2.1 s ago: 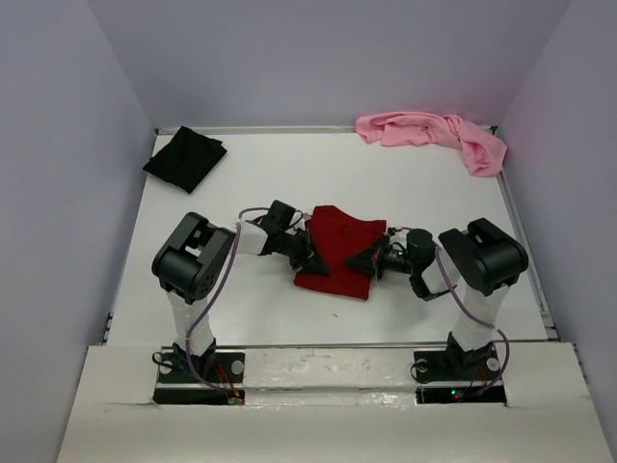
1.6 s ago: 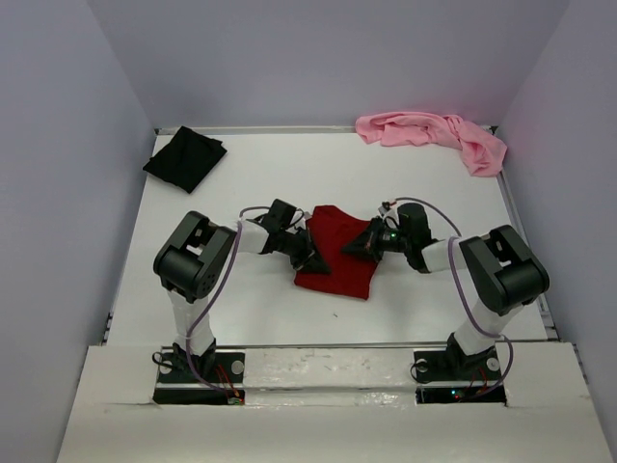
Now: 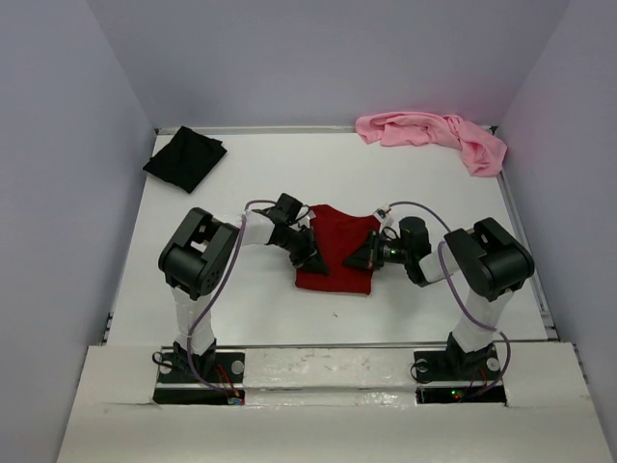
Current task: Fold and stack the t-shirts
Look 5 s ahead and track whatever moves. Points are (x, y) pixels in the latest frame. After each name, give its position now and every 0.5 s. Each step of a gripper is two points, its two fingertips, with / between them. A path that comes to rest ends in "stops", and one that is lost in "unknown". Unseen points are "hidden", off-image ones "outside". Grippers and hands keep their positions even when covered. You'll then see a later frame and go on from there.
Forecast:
robot's left gripper: (327, 272)/(327, 272) (325, 275)/(325, 275) (325, 275)/(325, 275) (324, 275)/(324, 275) (325, 275)/(325, 275) (325, 275)/(325, 275) (325, 276)/(325, 276) (325, 276)/(325, 276) (325, 276)/(325, 276) (331, 232)/(331, 232) (314, 210)/(335, 204)
robot's right gripper: (342, 260)/(342, 260) (348, 245)/(348, 245) (362, 227)/(362, 227) (368, 217)/(368, 217) (352, 222)/(352, 222) (335, 232)/(335, 232) (331, 228)/(331, 228) (346, 227)/(346, 227) (362, 224)/(362, 224) (367, 201)/(367, 201) (366, 200)/(372, 202)

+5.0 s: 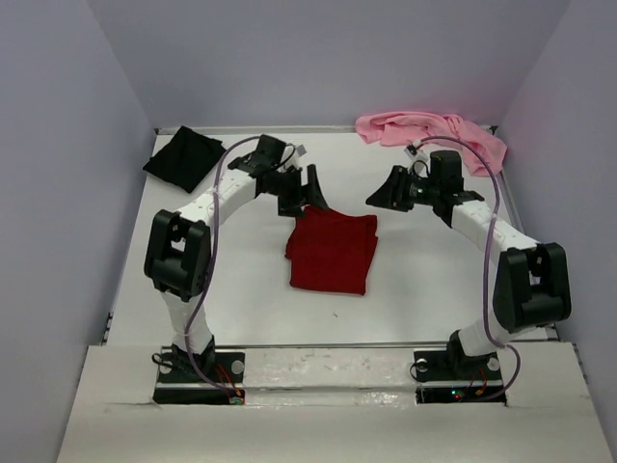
folded red t-shirt: (333, 251) (333, 251) (336, 252) (339, 252) (351, 258) (342, 246) (302, 196) (268, 183) (251, 169) (251, 160) (238, 156)
folded black t-shirt: (184, 159) (184, 159) (184, 159) (184, 159) (184, 159) (184, 159) (184, 159) (184, 159) (180, 161) (176, 162) (169, 163)
robot's left gripper: (308, 215)/(329, 208) (280, 238)/(300, 227) (279, 242)/(299, 233) (300, 237)/(320, 230) (329, 245)/(329, 245) (325, 240)/(325, 240) (278, 185)/(278, 185) (244, 177)/(244, 177) (225, 168)/(225, 168) (232, 156)/(233, 155) (212, 155)/(213, 155)
robot's right gripper: (366, 201)/(373, 203) (367, 212)/(377, 217) (379, 223)/(394, 226) (384, 225)/(400, 228) (384, 225)/(400, 228) (384, 225)/(400, 228) (384, 225)/(400, 228) (382, 226)/(398, 229) stops

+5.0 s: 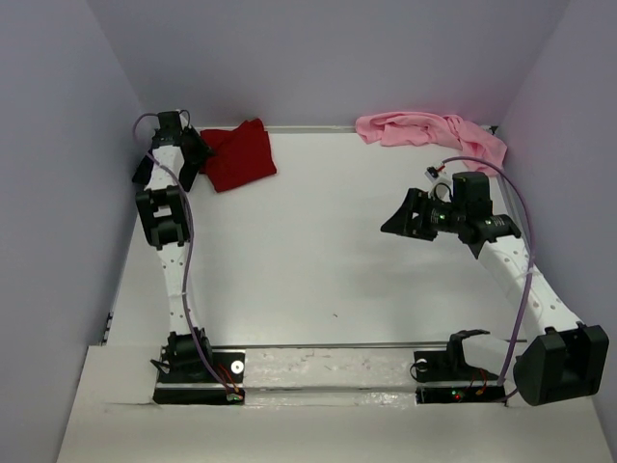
folded red t-shirt: (238, 156) (232, 156) (235, 156) (256, 156) (256, 156) (256, 156) (256, 156) (256, 156) (253, 153) (248, 150) (248, 150)
robot's left gripper: (212, 156)/(213, 155) (192, 161)/(210, 147) (208, 157)/(227, 145) (237, 143)/(263, 135) (240, 173)/(265, 163) (281, 175)/(293, 170) (291, 187)/(298, 185) (279, 192)/(287, 190) (253, 188)/(260, 186) (228, 186)/(236, 184) (218, 184)/(231, 180)

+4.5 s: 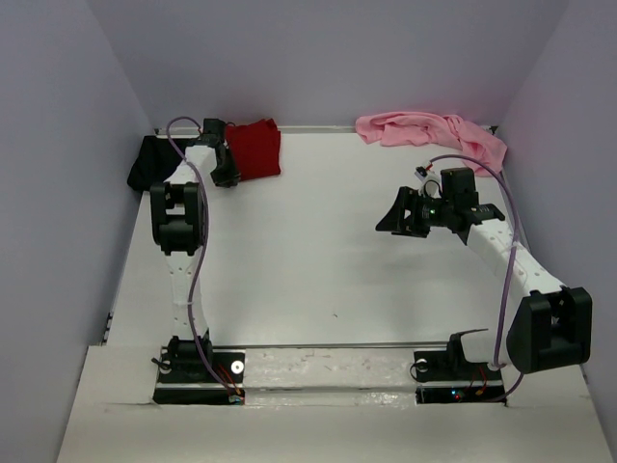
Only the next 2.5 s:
robot's left gripper: (228, 186)/(236, 184) (218, 184)/(231, 180) (235, 175)/(264, 170) (228, 193)/(258, 188) (227, 202)/(258, 199) (226, 202)/(257, 198)
robot's right gripper: (376, 227)/(391, 230) (376, 227)/(390, 231) (373, 228)/(388, 231) (366, 206)/(385, 203) (370, 203)/(392, 196) (372, 201)/(393, 195)

